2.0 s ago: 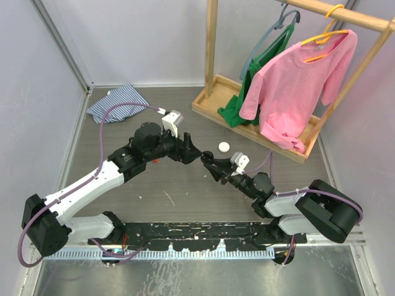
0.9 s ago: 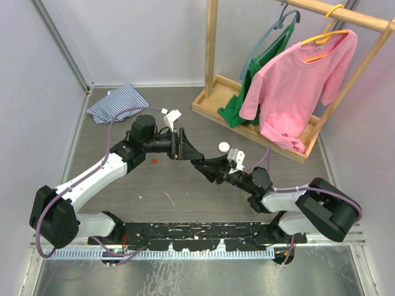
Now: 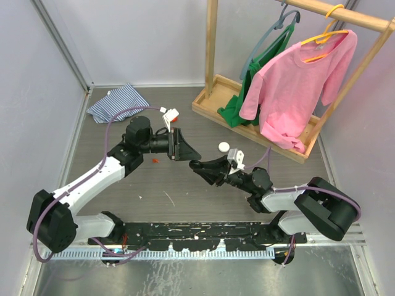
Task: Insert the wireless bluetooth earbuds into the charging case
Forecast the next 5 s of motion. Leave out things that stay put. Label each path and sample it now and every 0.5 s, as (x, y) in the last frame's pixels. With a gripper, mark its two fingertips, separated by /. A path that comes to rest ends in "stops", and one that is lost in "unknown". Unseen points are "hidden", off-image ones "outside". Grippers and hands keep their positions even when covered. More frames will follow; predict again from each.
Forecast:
black charging case: (195, 165) (196, 167) (207, 163) (227, 159) (234, 157) (233, 155) stops
robot's left gripper: (198, 155)/(201, 156) (189, 151)/(195, 156) (156, 151)/(174, 155) (146, 161)/(166, 162) (144, 160)/(164, 160) (144, 160)/(164, 160) (144, 159)/(163, 160) (144, 161)/(164, 161) (152, 146)/(173, 146) (157, 128)/(176, 128) (163, 120)/(178, 120)
robot's right gripper: (194, 169)/(196, 163) (195, 171)/(197, 166) (207, 168)/(210, 164) (225, 162)/(229, 161) (233, 159)/(237, 160) (229, 154)/(234, 157) (228, 152)/(235, 157) (231, 155)/(243, 161) (230, 159)/(244, 160) (225, 162)/(237, 161) (223, 161)/(235, 159)

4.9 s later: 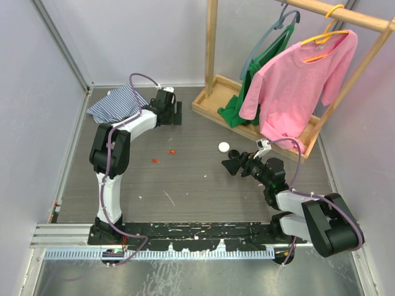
robot's left gripper: (162, 121)/(178, 121) (163, 120)/(176, 120) (166, 118)/(175, 118) (165, 129)/(174, 131) (175, 137)/(183, 142) (183, 147)/(189, 155) (188, 150)/(192, 161) (194, 155)/(196, 167) (196, 158)/(197, 170) stops
robot's right gripper: (223, 161)/(235, 159) (223, 161)/(234, 160) (222, 162)/(234, 161) (222, 163)/(233, 161) (220, 164)/(231, 161) (219, 162)/(229, 158) (212, 160)/(220, 154) (204, 160)/(209, 152) (197, 164)/(201, 157) (195, 166)/(197, 162) (196, 166)/(197, 163)

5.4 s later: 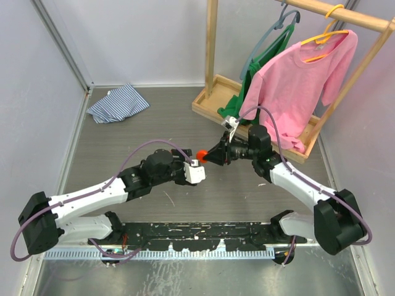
orange charging case: (202, 156) (207, 153) (208, 150) (209, 148) (209, 149) (208, 152) (204, 157) (201, 162) stops
robot's left gripper: (191, 152)/(194, 171) (186, 145)/(196, 161) (194, 142)/(202, 153) (202, 143)/(205, 149) (204, 144)/(206, 148) (204, 148)/(205, 151) (200, 152)/(201, 156) (198, 157)/(199, 160) (197, 160)/(198, 164) (196, 161)/(197, 165) (195, 158)/(198, 169)
robot's right gripper: (204, 158)/(206, 155) (209, 155)/(211, 151) (211, 152)/(213, 148) (211, 150)/(212, 146) (210, 152)/(212, 147) (209, 155)/(210, 151) (205, 164)/(205, 155) (202, 170)/(201, 158) (199, 171)/(199, 162) stops

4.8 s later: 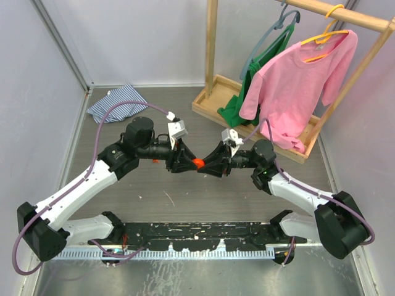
orange charging case: (198, 164) (200, 165) (203, 165) (203, 165) (203, 165) (203, 164) (202, 164) (203, 160) stops
robot's left gripper: (196, 159)/(198, 167) (194, 159)/(198, 171) (196, 156)/(201, 168) (196, 156)/(202, 168) (195, 155)/(201, 166) (194, 152)/(201, 163) (192, 149)/(200, 161) (173, 147)/(187, 153) (149, 157)/(166, 154) (141, 166)/(154, 158) (144, 164)/(153, 158)
robot's right gripper: (198, 170)/(197, 164) (201, 170)/(201, 164) (202, 170)/(202, 164) (202, 170)/(203, 164) (202, 170)/(203, 164) (202, 172)/(202, 166) (201, 172)/(202, 165) (203, 167)/(204, 162) stops

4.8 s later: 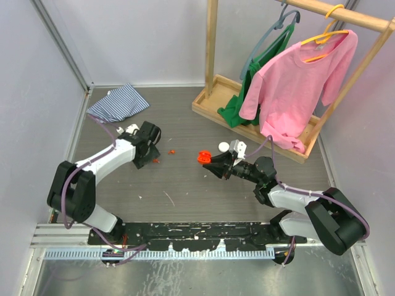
robot's left gripper: (143, 164)/(153, 157) (146, 166)/(154, 160) (149, 164)/(156, 158) (151, 163)/(155, 160) stops

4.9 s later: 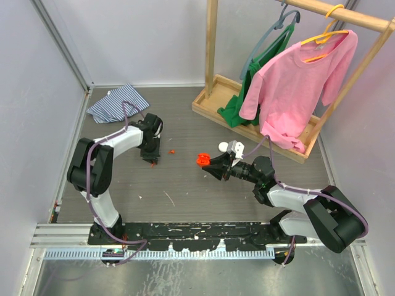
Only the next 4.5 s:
orange charging case: (204, 160) (202, 160) (204, 158) (206, 157) (208, 156) (210, 155) stops
orange earbud: (153, 163) (154, 155) hidden hidden (202, 154) hidden hidden hidden hidden hidden
robot's left gripper: (153, 162)/(156, 162) (155, 153)/(158, 153) (167, 145)/(170, 144) (185, 143)/(187, 143) (197, 147)/(199, 147) (204, 149)/(206, 148) (205, 151)/(207, 150) stops
robot's right gripper: (202, 167)/(204, 162) (202, 167)/(204, 162) (202, 165)/(205, 160) (204, 165)/(207, 160) (206, 163)/(210, 158) (207, 162)/(211, 157) stops

